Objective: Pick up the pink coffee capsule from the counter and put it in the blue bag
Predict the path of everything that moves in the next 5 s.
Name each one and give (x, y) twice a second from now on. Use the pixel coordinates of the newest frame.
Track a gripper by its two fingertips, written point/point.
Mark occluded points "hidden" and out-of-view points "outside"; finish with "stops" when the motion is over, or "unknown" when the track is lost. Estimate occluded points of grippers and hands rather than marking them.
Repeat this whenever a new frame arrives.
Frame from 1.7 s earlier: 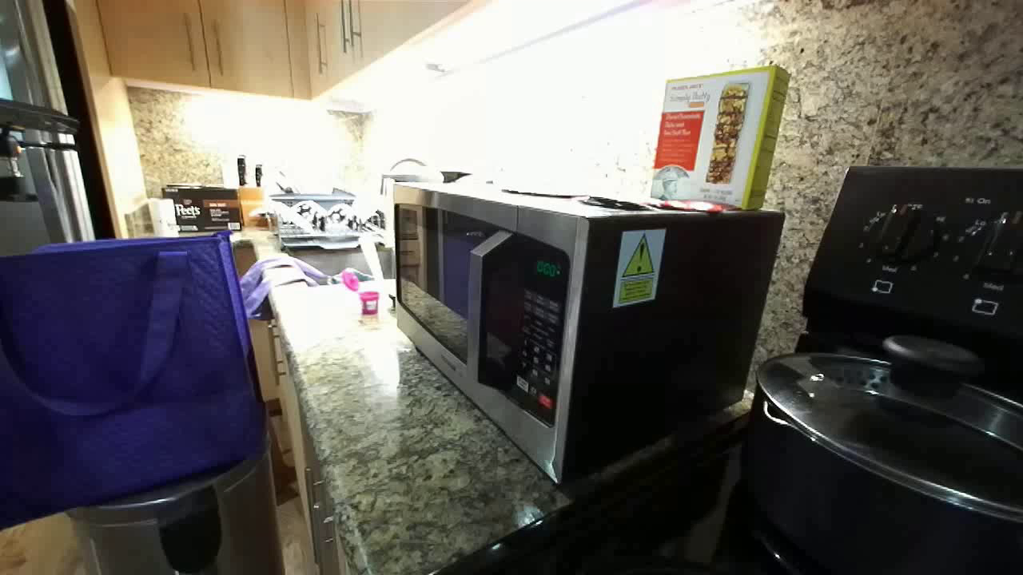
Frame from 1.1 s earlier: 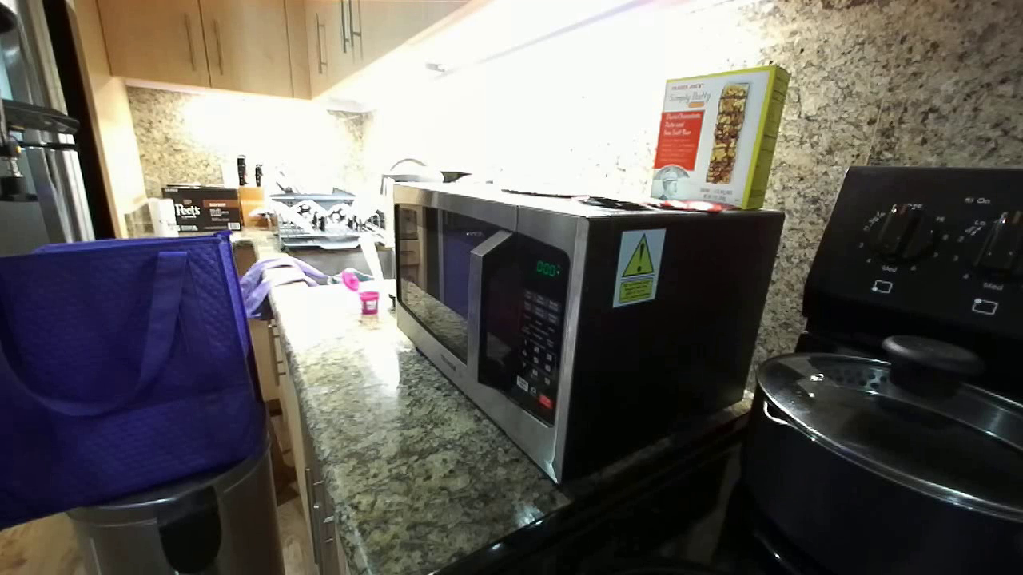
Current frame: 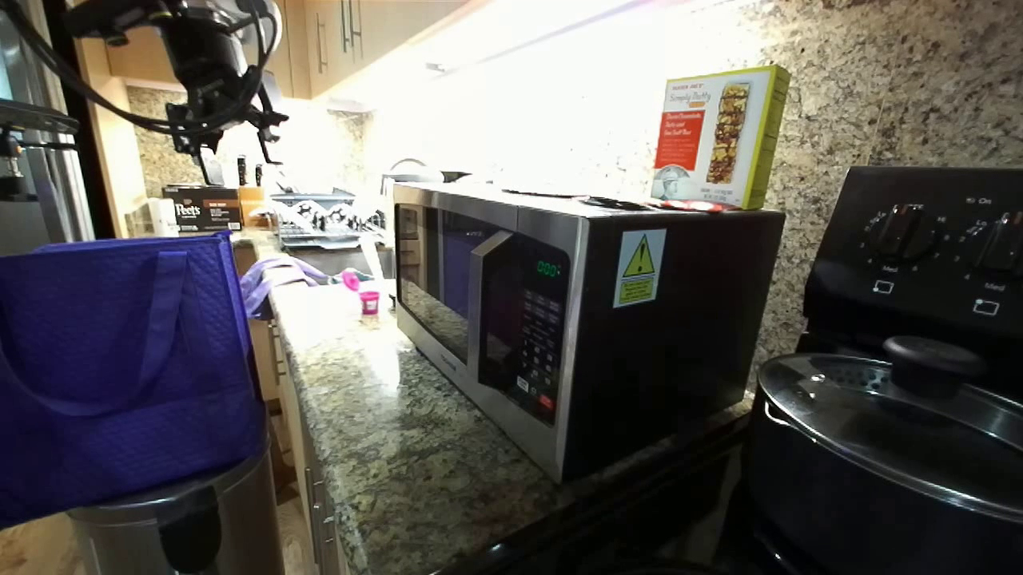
gripper: (272, 164)/(219, 184) (279, 170)/(226, 189) (310, 183)/(259, 199) (357, 189)/(310, 200) (353, 213)/(307, 221) (357, 238)/(311, 244) (364, 244)/(320, 251) (363, 253)/(318, 259) (372, 251)/(328, 258) (381, 261)/(342, 272) (374, 274)/(336, 283)

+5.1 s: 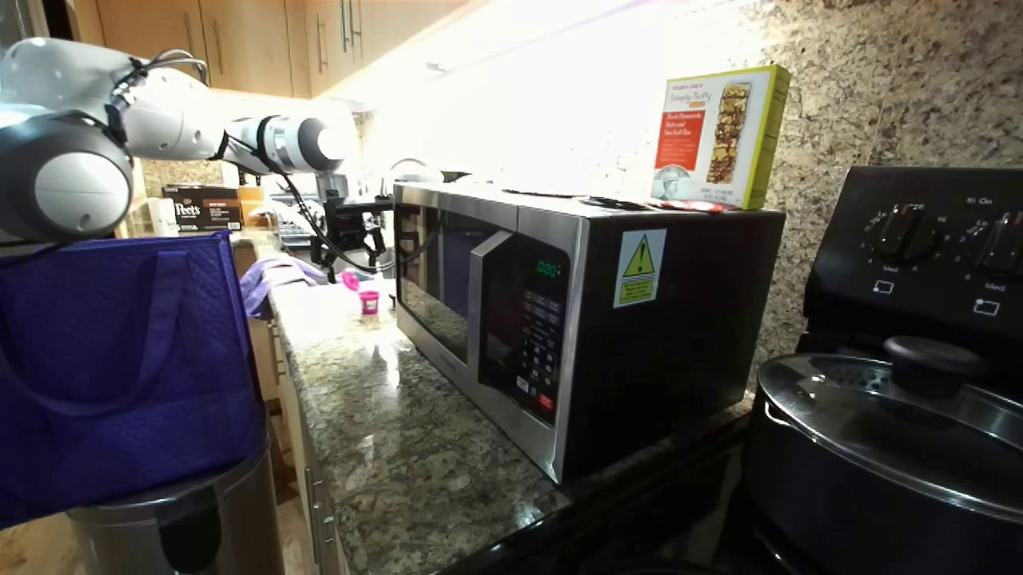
gripper: (373, 275)/(335, 284) (371, 290)/(333, 299) (369, 297)/(345, 303) (364, 296)/(359, 297) (362, 292)/(358, 293) (357, 272)/(347, 275) (367, 272)/(337, 280) (372, 276)/(331, 287) (380, 275)/(341, 289) (386, 274)/(349, 289) (386, 284)/(348, 299)

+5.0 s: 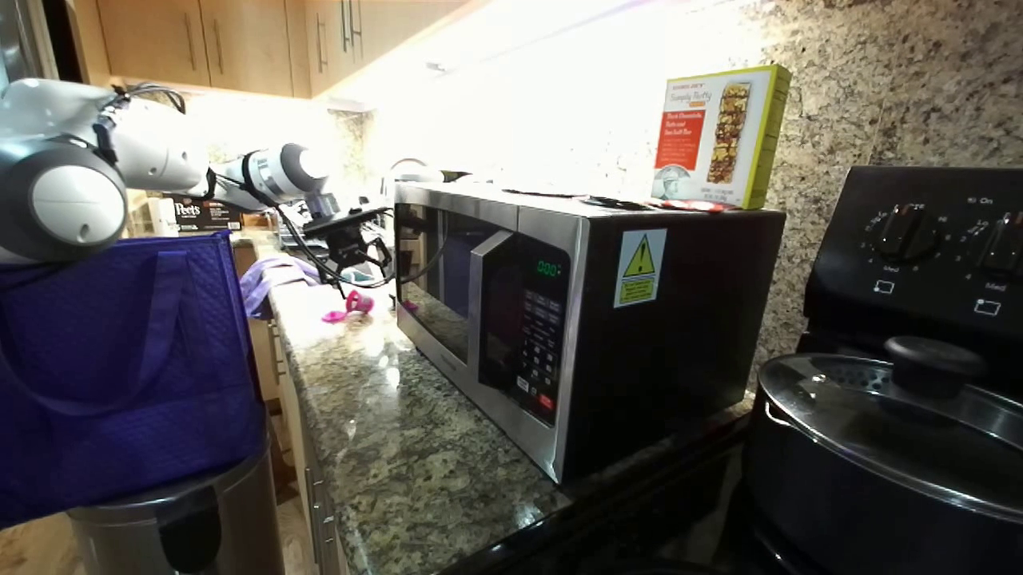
gripper: (386, 284)/(348, 299) (383, 286)/(348, 299) (378, 292)/(362, 299) (371, 294)/(369, 295) (372, 285)/(368, 286) (373, 277)/(356, 284) (381, 277)/(345, 291) (389, 277)/(352, 294) (393, 273)/(357, 292) (396, 272)/(361, 291) (395, 285)/(368, 299)

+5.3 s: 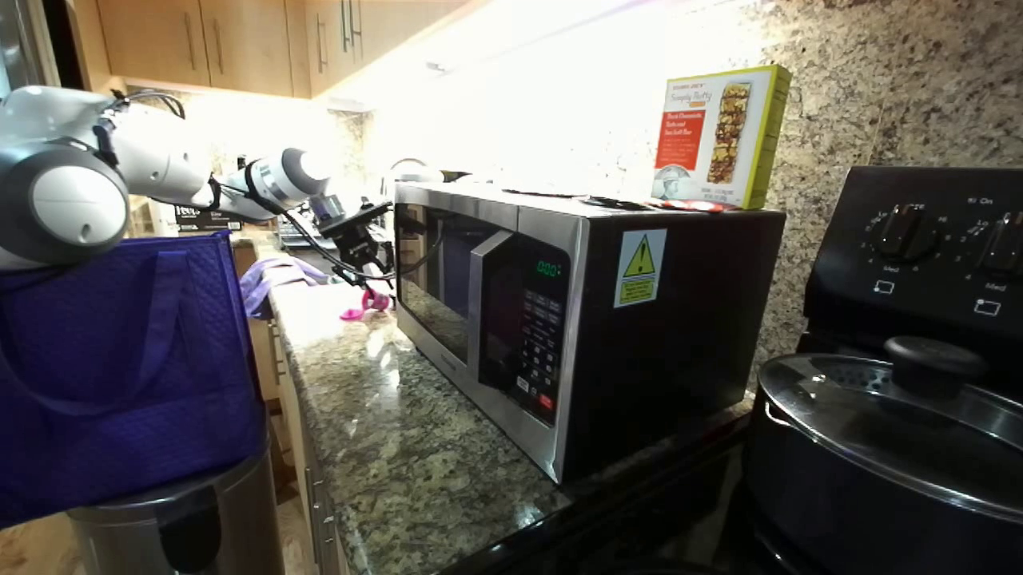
pink coffee capsule: (368, 303) (372, 296) (343, 284) (312, 269) (294, 250) (261, 218) (209, 184) (198, 179) (171, 173) (154, 172) (161, 188)
gripper: (392, 289)/(375, 298) (385, 289)/(382, 290) (365, 282)/(362, 283) (327, 261)/(323, 262) (313, 251)/(309, 251) (280, 203)/(276, 204) (223, 171)/(219, 172) (225, 175)/(221, 175) (182, 165)/(178, 166) (167, 166)/(164, 165) (176, 190)/(173, 190)

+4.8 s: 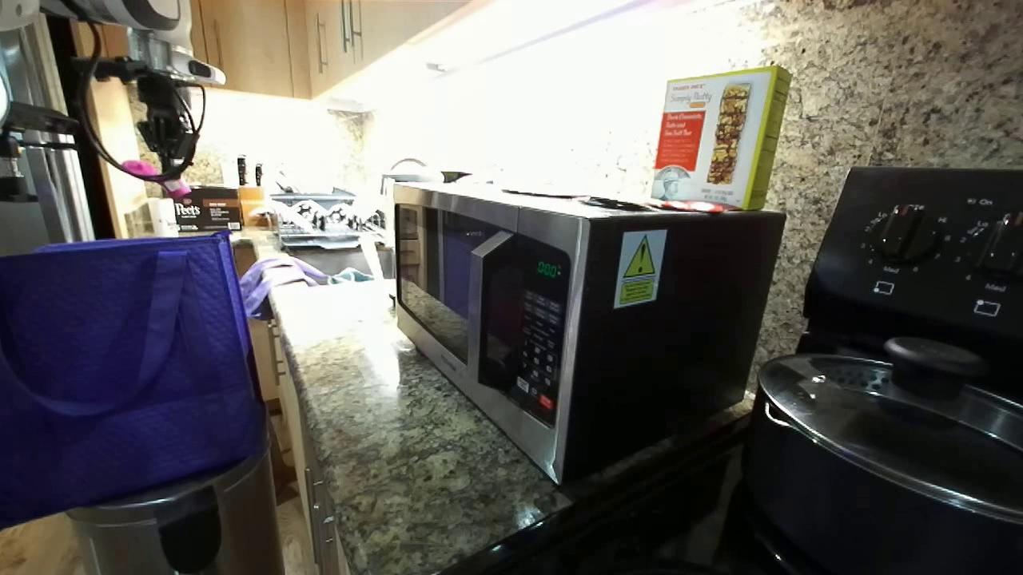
pink coffee capsule: (161, 179) (160, 201) (146, 213) (134, 222) hidden hidden hidden hidden hidden hidden hidden
gripper: (175, 179)/(172, 179) (173, 205)/(171, 204) (156, 223)/(155, 222) (138, 231)/(138, 231) (135, 245)/(139, 244) (157, 255)/(168, 255) (190, 255)/(204, 257) (208, 235)/(218, 230) (203, 212)/(211, 208) (206, 183)/(213, 181) (216, 160)/(227, 157)

